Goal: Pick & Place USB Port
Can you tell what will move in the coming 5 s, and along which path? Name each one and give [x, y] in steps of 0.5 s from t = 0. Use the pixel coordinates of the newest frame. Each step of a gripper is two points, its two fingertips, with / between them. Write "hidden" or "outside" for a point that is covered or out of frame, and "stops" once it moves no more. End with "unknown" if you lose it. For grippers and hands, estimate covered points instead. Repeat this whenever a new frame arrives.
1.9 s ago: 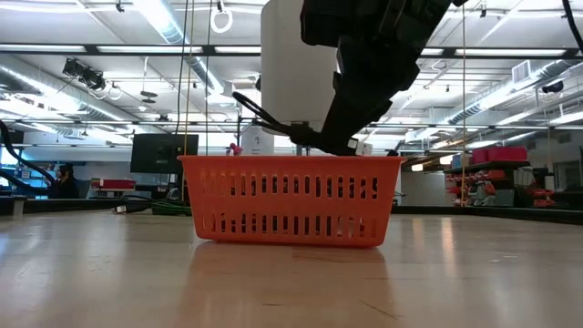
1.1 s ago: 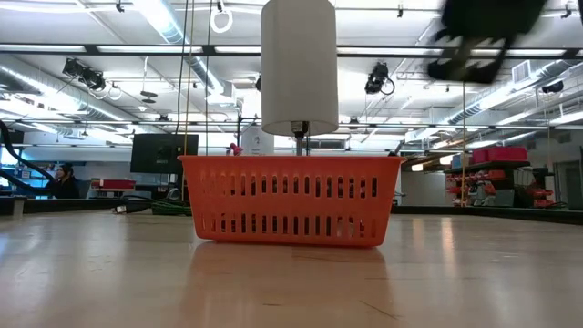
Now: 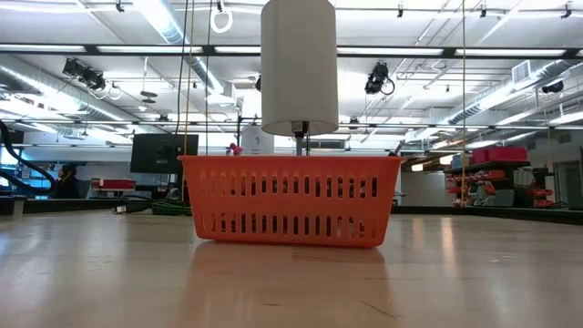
black cable with red strap: hidden hidden hidden hidden hidden hidden hidden [325, 93] [321, 102] [303, 152] [299, 164]
robot's right gripper: outside outside outside outside outside outside [431, 55]/[430, 61] [330, 82]/[329, 85] [317, 99]/[317, 102] [319, 113]/[319, 126] [302, 24]/[300, 54]

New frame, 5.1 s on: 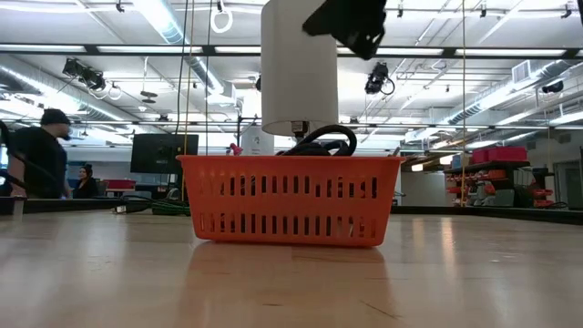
dark purple bundled cable: hidden hidden hidden hidden hidden [124, 118] [258, 107] [280, 139] [288, 152] [298, 161] [300, 164]
robot's left gripper: outside outside outside outside outside [121, 133]/[120, 133] [265, 112]/[266, 112] [299, 133]/[301, 132] [290, 151]/[292, 150] [285, 152]/[293, 146] [209, 159]/[211, 161]
robot's right gripper: outside/[307, 30] outside outside outside outside outside outside outside outside outside outside

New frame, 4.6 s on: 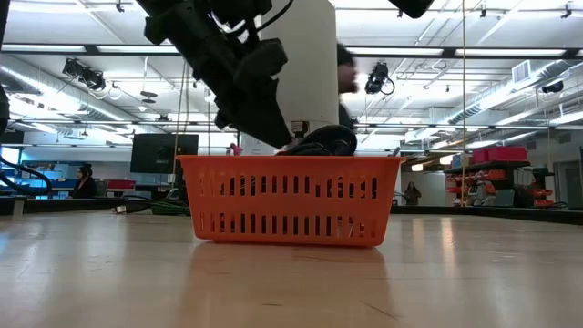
black USB cable: [149, 205] [149, 205] [149, 205] [149, 205] [146, 205] [145, 201] [151, 168] [180, 89] [247, 37] [273, 84] [308, 144]
green braided cable: [188, 209] [188, 209] [188, 209] [185, 208] [171, 207] [152, 207] [120, 210] stops
robot's left gripper: [284, 145]/[290, 141] [205, 161]/[207, 163] [182, 174]/[185, 175] [166, 180]/[173, 182] [144, 202]/[149, 207] [145, 204]/[146, 205] [154, 166]/[154, 166] [173, 88]/[173, 88] [258, 34]/[258, 33] [265, 94]/[265, 93] [264, 116]/[264, 102]
robot's right gripper: outside outside/[424, 5] [517, 146]/[471, 164] [501, 177]/[461, 189] [498, 173]/[458, 186] [492, 166]/[452, 179] [490, 164]/[450, 177] [492, 172]/[452, 184] [486, 171]/[447, 182] stops

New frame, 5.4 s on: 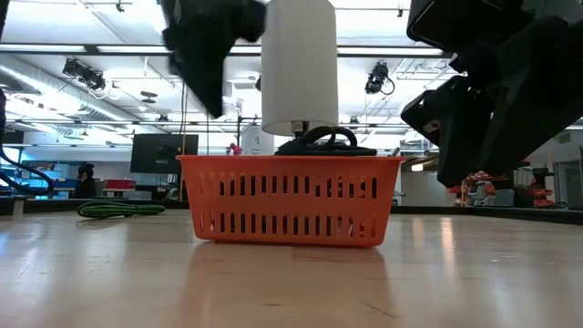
green braided cable: [120, 210] [120, 210] [120, 210] [123, 207] [144, 188] [198, 173] [252, 159] [295, 147] hidden hidden hidden
robot's left gripper: [220, 117]/[224, 114] [142, 154]/[149, 158] [122, 199]/[130, 202] [110, 216]/[118, 220] [144, 179]/[144, 180] [270, 81]/[270, 81] [285, 128]/[285, 128] [285, 154]/[285, 154] [281, 172]/[287, 172] [312, 132]/[320, 129] [306, 71]/[312, 71]
robot's right gripper: [488, 175]/[449, 185] [487, 173]/[448, 184] [487, 174]/[447, 184] [486, 173]/[446, 183] [484, 170]/[445, 181] [485, 171]/[445, 181] [484, 171]/[445, 181] [482, 172]/[443, 181] [482, 172]/[443, 182] [470, 165]/[433, 175] [399, 9]/[386, 26]

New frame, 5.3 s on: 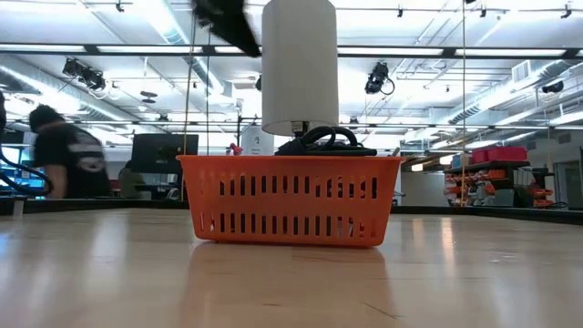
robot's left gripper: [260, 54]/[265, 53] [193, 31]/[190, 21] [162, 47]/[153, 35] [153, 58]/[141, 46] [153, 64]/[141, 49] [147, 57]/[135, 42] [145, 45]/[134, 30] [151, 52]/[143, 38] [156, 59]/[150, 45] stops
robot's right gripper: outside outside [498, 3]/[483, 21] [500, 51]/[483, 66] [503, 52]/[485, 69] [471, 58]/[461, 73] [446, 85]/[446, 95] [448, 80]/[447, 91] [448, 86]/[447, 97] [451, 74]/[447, 86] [451, 71]/[447, 84]

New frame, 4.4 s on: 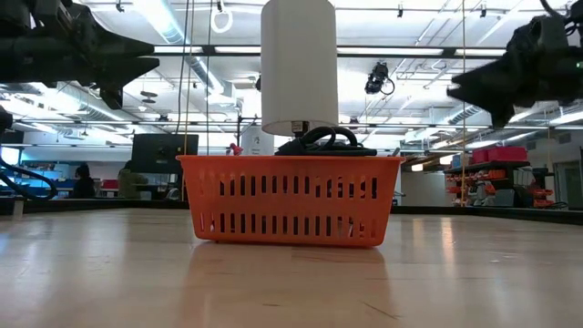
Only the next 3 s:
robot's left gripper: [158, 61]/[152, 48] [158, 61]/[152, 48] [158, 61]/[152, 48] [158, 61]/[152, 49] [125, 61]/[106, 48] [128, 56]/[110, 41] [128, 55]/[111, 40]
robot's right gripper: [451, 84]/[448, 95] [451, 69]/[447, 82] [475, 82]/[463, 97] [482, 79]/[467, 94] stops

